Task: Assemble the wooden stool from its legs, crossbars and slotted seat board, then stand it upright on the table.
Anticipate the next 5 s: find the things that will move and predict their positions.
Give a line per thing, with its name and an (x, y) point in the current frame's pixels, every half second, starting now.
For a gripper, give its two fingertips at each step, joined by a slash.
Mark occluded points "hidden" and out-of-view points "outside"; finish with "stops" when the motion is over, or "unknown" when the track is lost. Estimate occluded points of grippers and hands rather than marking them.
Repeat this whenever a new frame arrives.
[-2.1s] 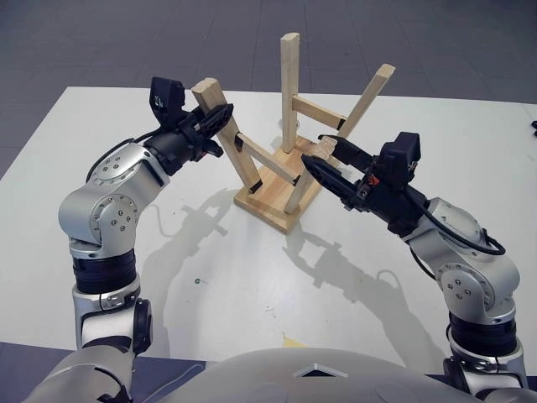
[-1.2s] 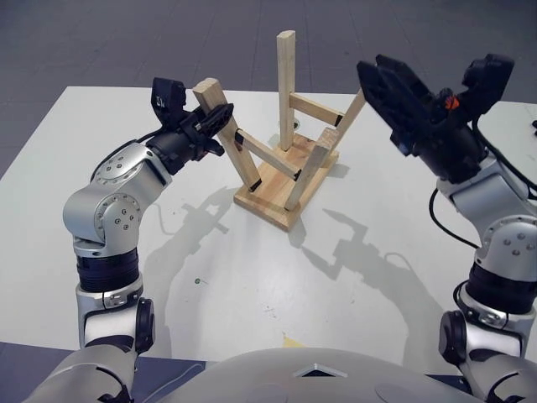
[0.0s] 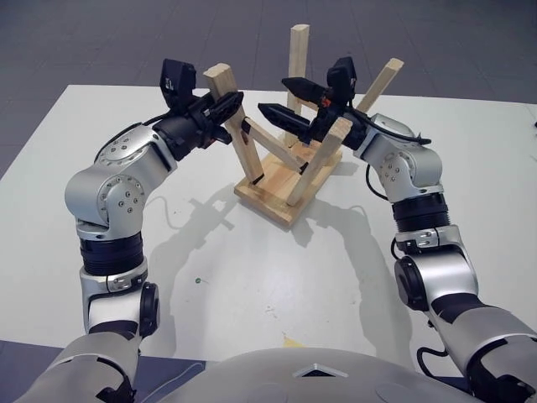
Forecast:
wooden stool: (298, 136) (301, 142) (308, 146) (311, 147) (308, 149) (304, 151) (304, 151) (303, 154) (303, 153) (303, 151) (300, 149)
left gripper: (243, 93)/(224, 88) (248, 101)/(229, 96) (256, 108)/(237, 104) (260, 110)/(240, 106) (291, 109)/(260, 93) (330, 108)/(285, 76) outside (293, 61)/(239, 52) (205, 25)/(159, 21) (184, 94)/(141, 90) (225, 159)/(185, 149)
right gripper: (258, 106)/(281, 81) (258, 160)/(281, 133) (295, 56)/(333, 29) (337, 6)/(387, 0) (340, 3)/(391, 1) (334, 7)/(383, 3) (405, 2)/(452, 1) (355, 57)/(396, 48) (375, 96)/(397, 95) (392, 164)/(404, 166) (352, 195)/(368, 188)

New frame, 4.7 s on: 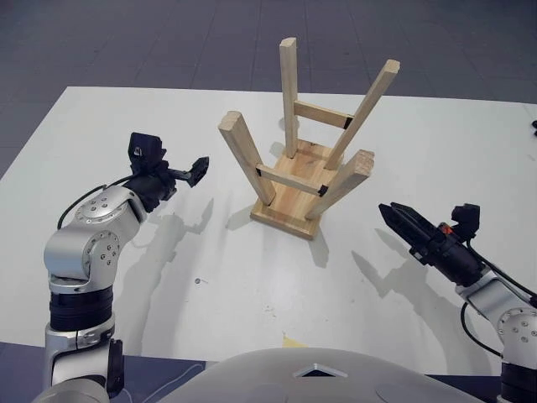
wooden stool: (303, 151) (298, 147) (289, 144) (279, 141) (279, 141) (234, 168) (236, 168) (245, 170) (246, 171) (248, 166) (252, 154)
left gripper: (208, 157)/(165, 149) (237, 160)/(198, 149) (204, 148)/(163, 141) (178, 149)/(133, 144) (230, 170)/(192, 157) (171, 171)/(137, 156) (165, 206)/(138, 178) (213, 232)/(201, 206) (223, 231)/(210, 217) (222, 214)/(211, 202) (231, 184)/(221, 177)
right gripper: (379, 205)/(392, 203) (333, 188)/(352, 177) (309, 206)/(331, 188) (313, 212)/(341, 193) (319, 142)/(345, 136) (302, 212)/(313, 186) (291, 221)/(305, 194) (281, 227)/(296, 205) (294, 226)/(298, 214) (303, 211)/(307, 206) (329, 147)/(337, 146)

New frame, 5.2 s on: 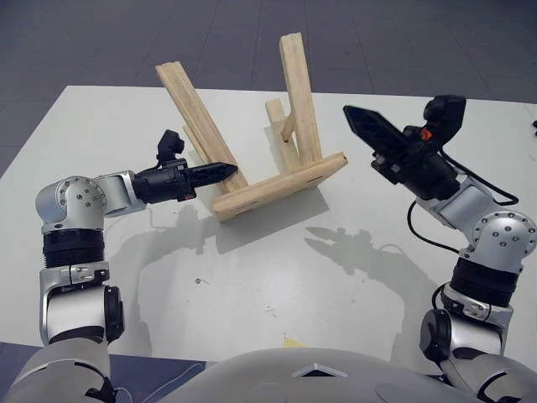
wooden stool: (254, 147) (252, 149) (249, 151) (242, 153) (250, 161) (286, 179) (305, 195) (296, 193) (302, 195) (310, 197) (312, 189)
left gripper: (237, 168)/(227, 165) (247, 191)/(227, 178) (256, 214)/(228, 191) (243, 219)/(218, 192) (224, 206)/(206, 182) (237, 214)/(215, 188) (244, 233)/(219, 204) (228, 221)/(209, 189) (242, 223)/(222, 191) (264, 230)/(242, 197) (265, 236)/(245, 202)
right gripper: (344, 107)/(354, 109) (337, 121)/(360, 117) (331, 134)/(367, 125) (315, 159)/(344, 139) (304, 194)/(320, 165) (322, 230)/(337, 198) (349, 252)/(363, 218) (343, 263)/(354, 227) (340, 266)/(352, 228) (337, 266)/(352, 228) (341, 255)/(360, 220)

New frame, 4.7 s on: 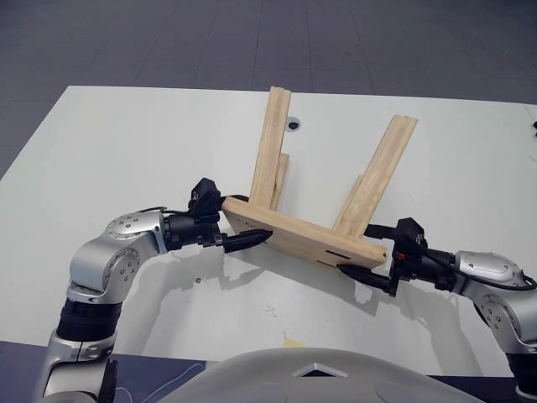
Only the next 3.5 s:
wooden stool: (314, 197) (311, 183) (311, 178) (313, 174) (315, 165) (313, 112) (264, 99) (252, 99)
left gripper: (273, 233)/(250, 200) (260, 239)/(241, 204) (254, 241)/(242, 210) (251, 226)/(244, 202) (247, 199)/(240, 184) (237, 94)/(230, 95) (186, 46)/(187, 60) (122, 8)/(79, 11)
right gripper: (336, 266)/(352, 228) (344, 247)/(366, 215) (346, 234)/(366, 210) (348, 222)/(365, 206) (354, 208)/(368, 198) (373, 117)/(379, 120) (400, 70)/(407, 81) (406, 85)/(437, 103)

